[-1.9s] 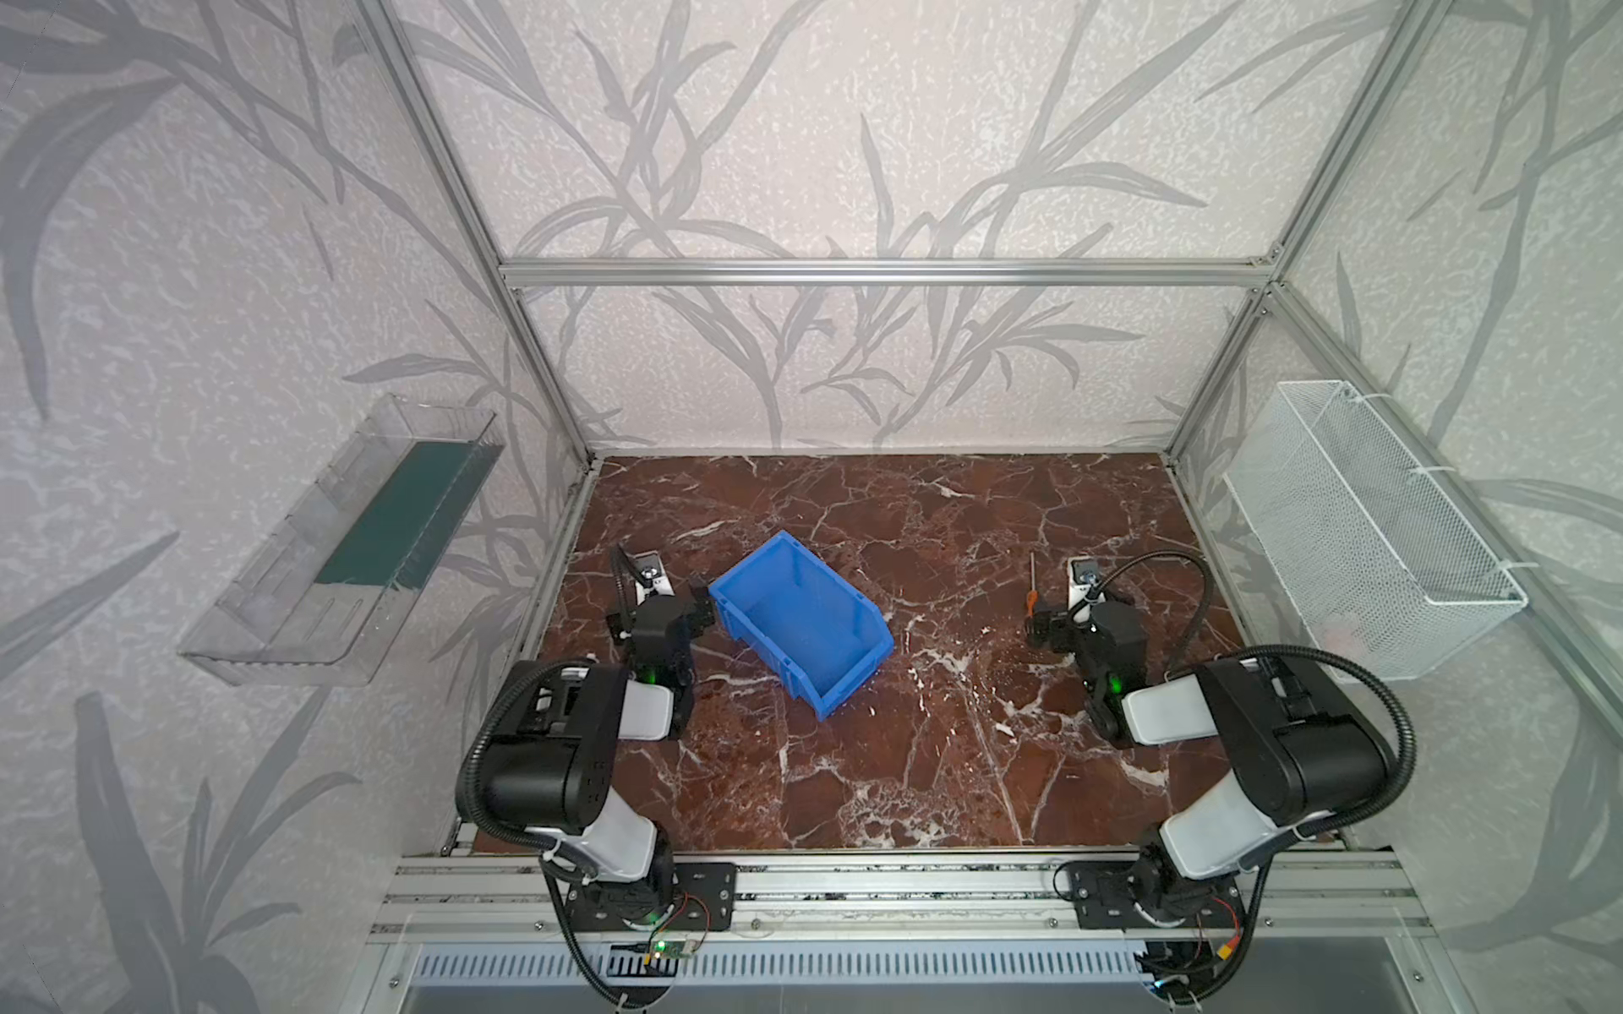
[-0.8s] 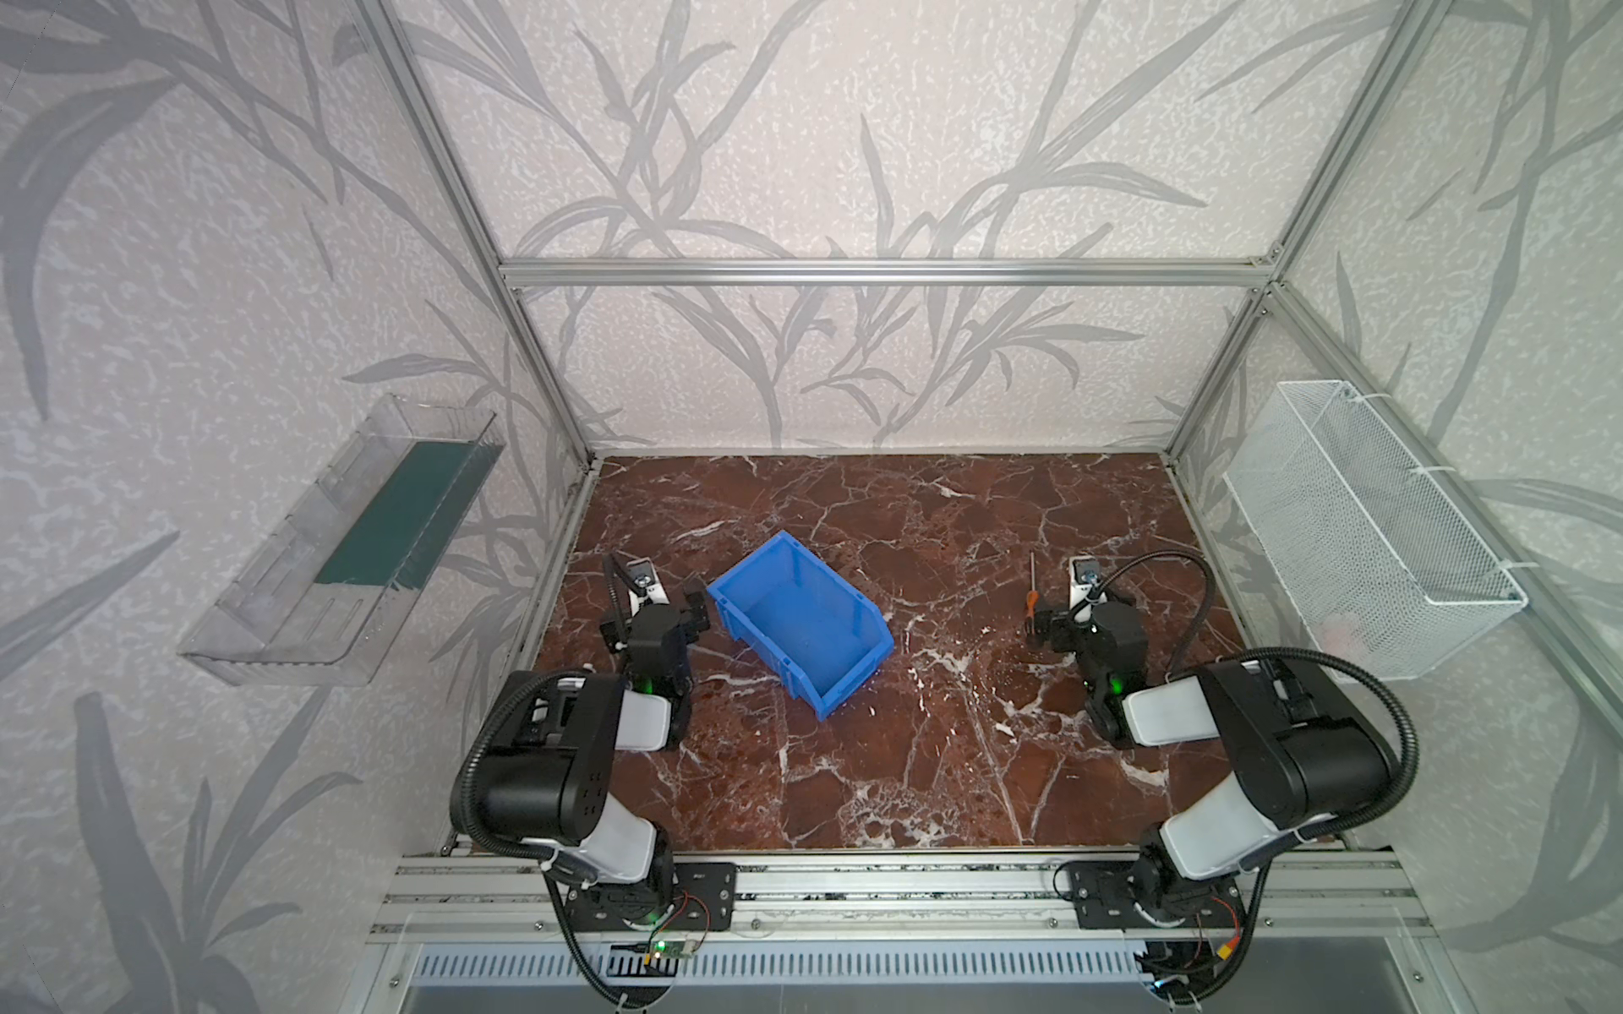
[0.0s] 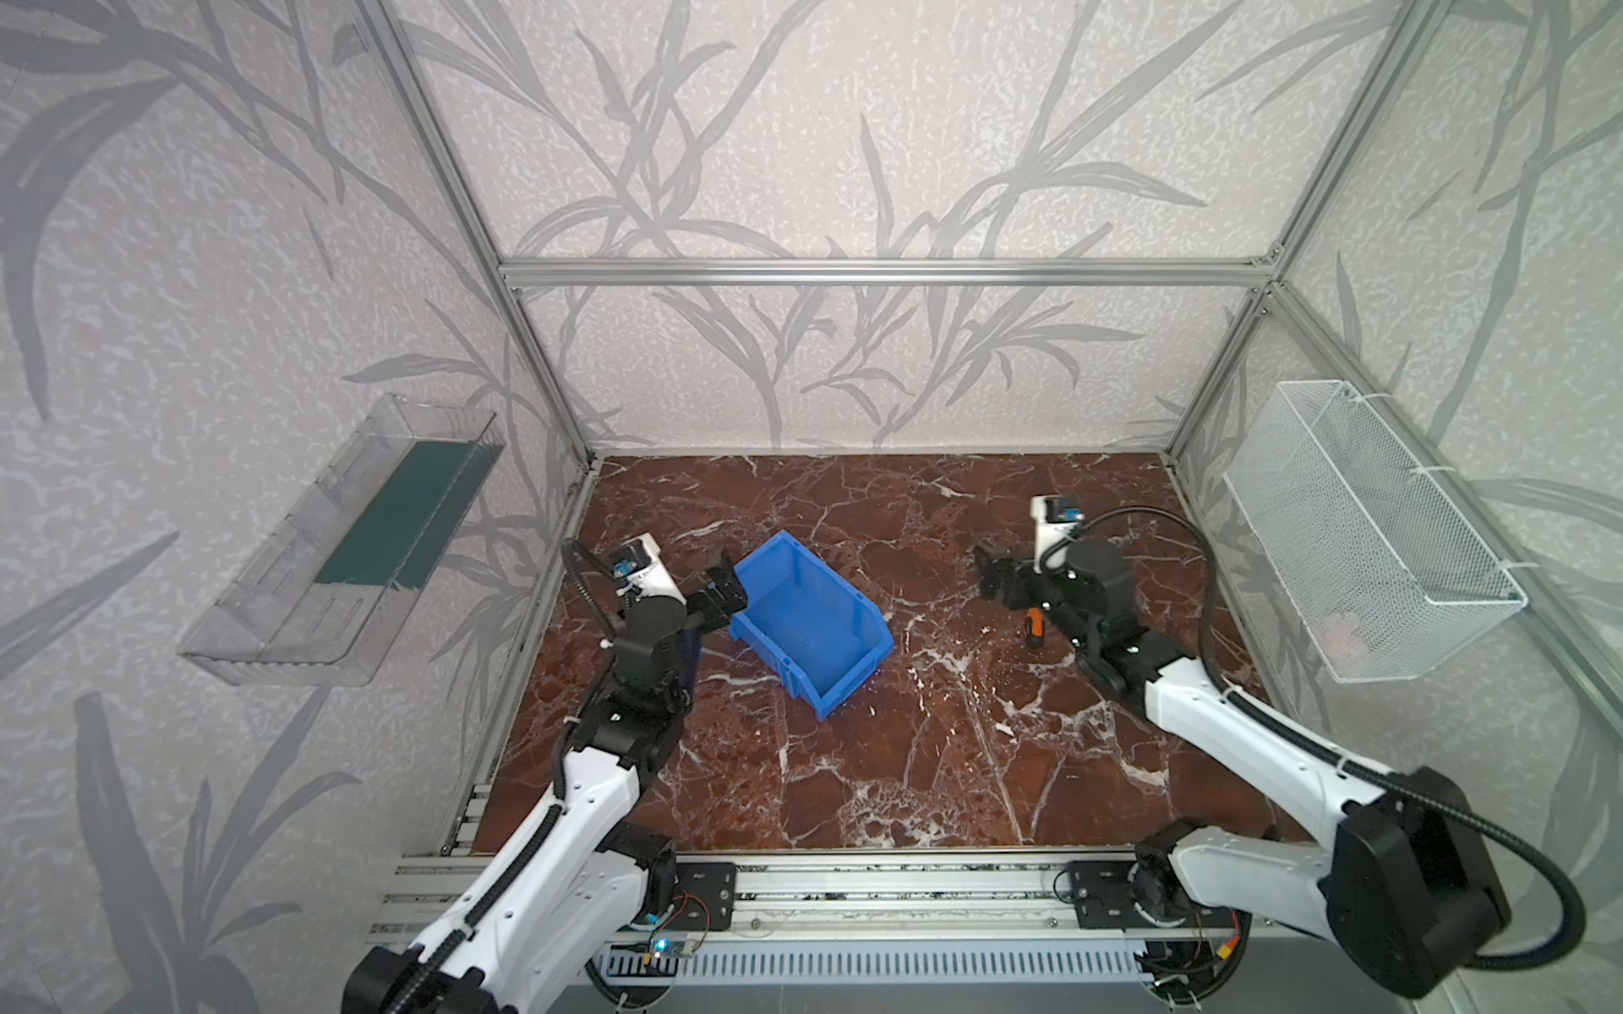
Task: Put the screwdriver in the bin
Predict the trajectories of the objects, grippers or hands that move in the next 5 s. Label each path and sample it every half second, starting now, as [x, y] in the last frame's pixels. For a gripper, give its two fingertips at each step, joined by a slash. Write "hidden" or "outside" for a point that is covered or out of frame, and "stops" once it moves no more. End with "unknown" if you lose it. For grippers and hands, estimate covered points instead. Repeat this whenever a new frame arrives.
blue plastic bin: [801, 621] [801, 621] [832, 581] [905, 565] stops
orange-handled screwdriver: [1032, 606] [1032, 606] [1032, 606] [1032, 606] [1032, 606] [1032, 606] [1018, 551] [947, 553] [913, 563] hidden [900, 588]
left gripper: [680, 575]/[725, 553] [730, 593]/[758, 586] [748, 603]/[774, 598] [801, 593]/[829, 591] [880, 612]/[907, 616] [897, 620]/[925, 625] [881, 617]/[909, 620] [835, 611]/[865, 610] [817, 611]/[845, 608] [810, 609]/[840, 606] [739, 599]/[787, 588]
right gripper: [976, 548]/[1035, 545] [842, 619]/[875, 598] [872, 598]/[882, 593] [948, 596]/[959, 593] [1012, 606]/[1041, 602] [1027, 612]/[1045, 609] [1013, 569]/[1028, 566] [943, 576]/[959, 572] [903, 589]/[919, 587] [897, 593]/[923, 591] [966, 555]/[1015, 555]

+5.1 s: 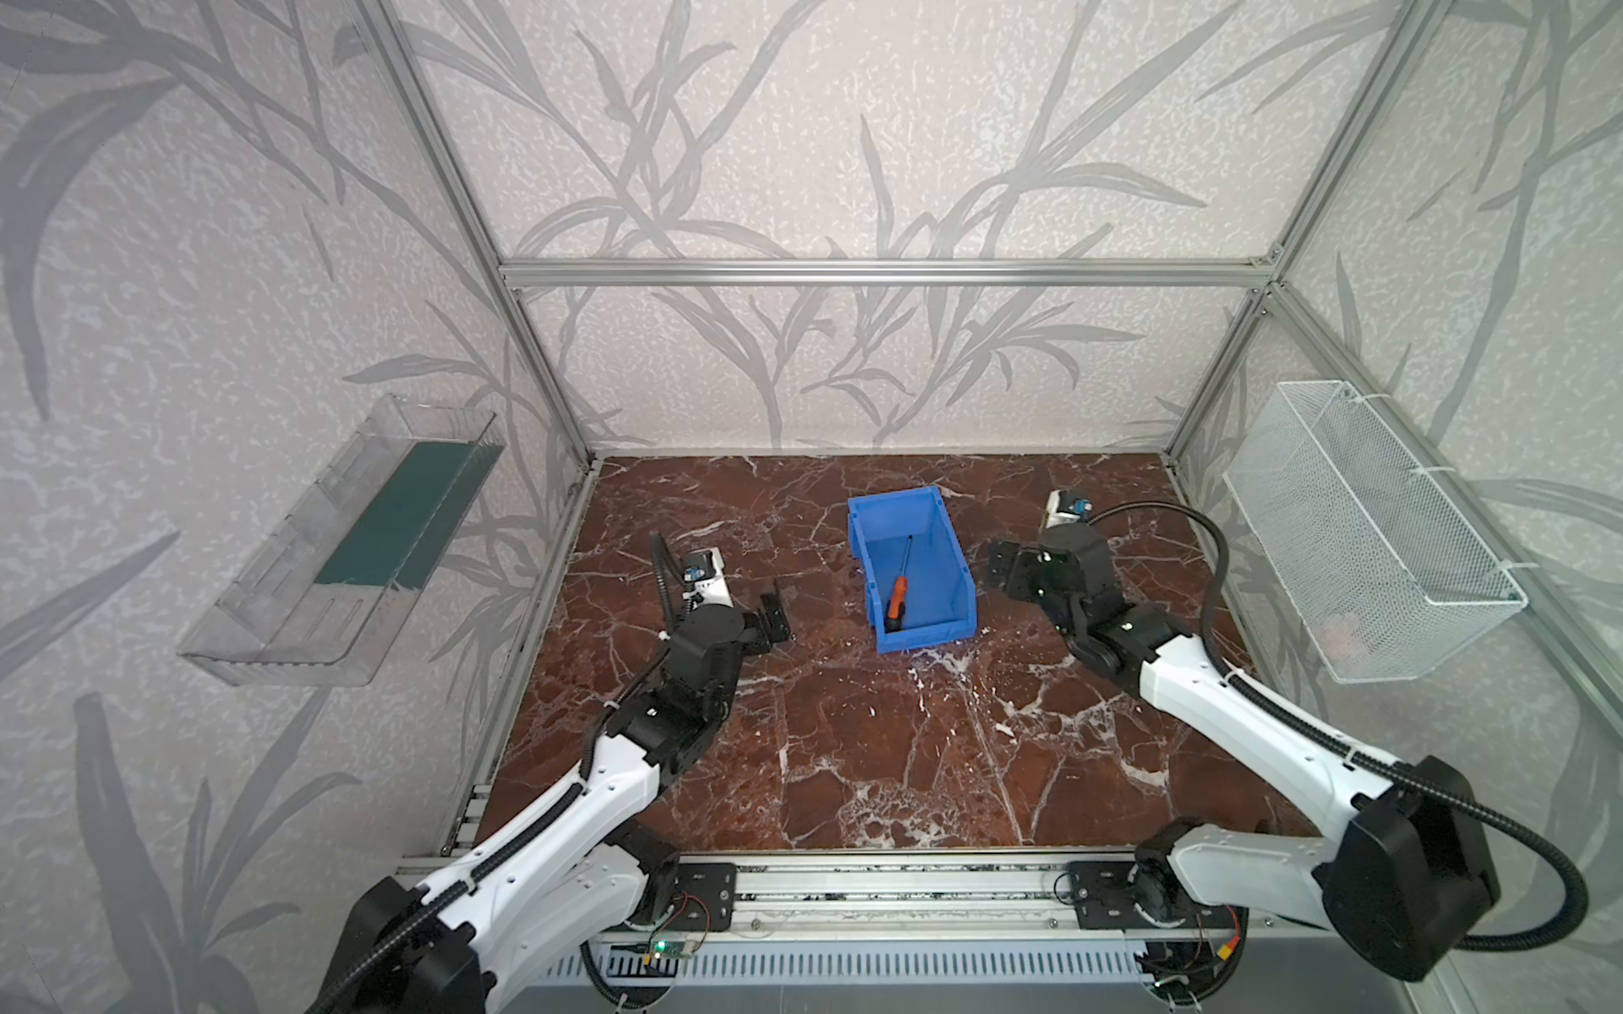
left gripper: [720, 596]/[774, 583] [639, 629]/[715, 621] [637, 606]/[715, 593] [634, 613]/[713, 603] [634, 613]/[713, 603] [621, 593]/[700, 581] stops
right gripper: [984, 545]/[1040, 545] [1052, 601]/[1136, 601] [1045, 598]/[1128, 596] [1050, 608]/[1134, 608] [1027, 621]/[1108, 611] [1045, 608]/[1126, 603] [1043, 595]/[1124, 590] stops

